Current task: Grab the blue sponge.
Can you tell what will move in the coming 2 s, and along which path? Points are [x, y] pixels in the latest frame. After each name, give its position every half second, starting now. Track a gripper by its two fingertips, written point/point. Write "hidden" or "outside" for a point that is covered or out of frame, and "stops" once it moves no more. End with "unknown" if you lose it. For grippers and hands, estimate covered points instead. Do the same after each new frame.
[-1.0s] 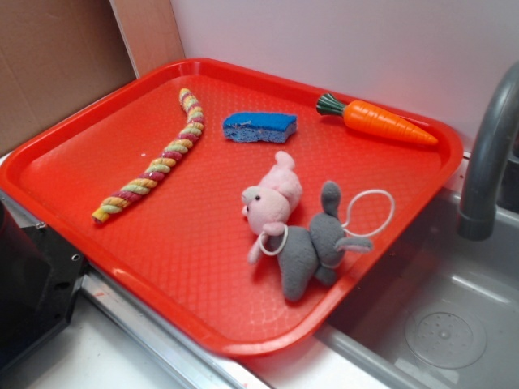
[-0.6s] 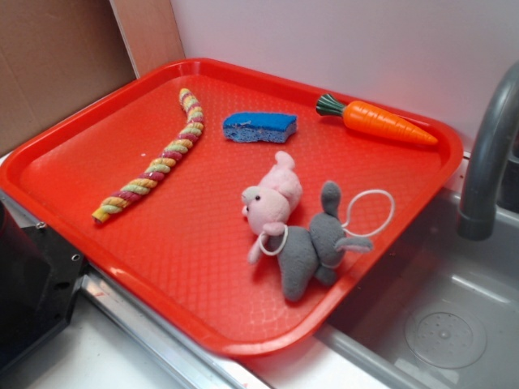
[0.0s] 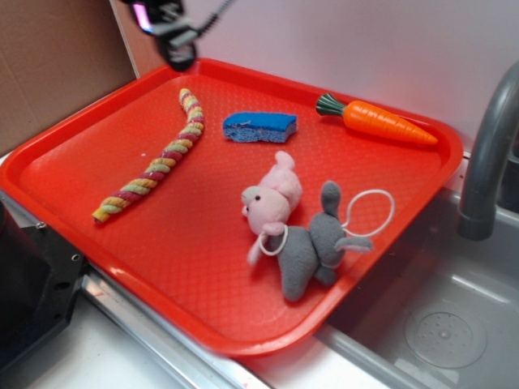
blue sponge: [259, 127] [259, 127] [259, 127] [228, 105] [142, 11]
robot's right gripper: [173, 46]/[195, 74] [255, 99]/[266, 130] [265, 129]/[270, 156] [243, 119]/[249, 140] [140, 18]/[167, 29]

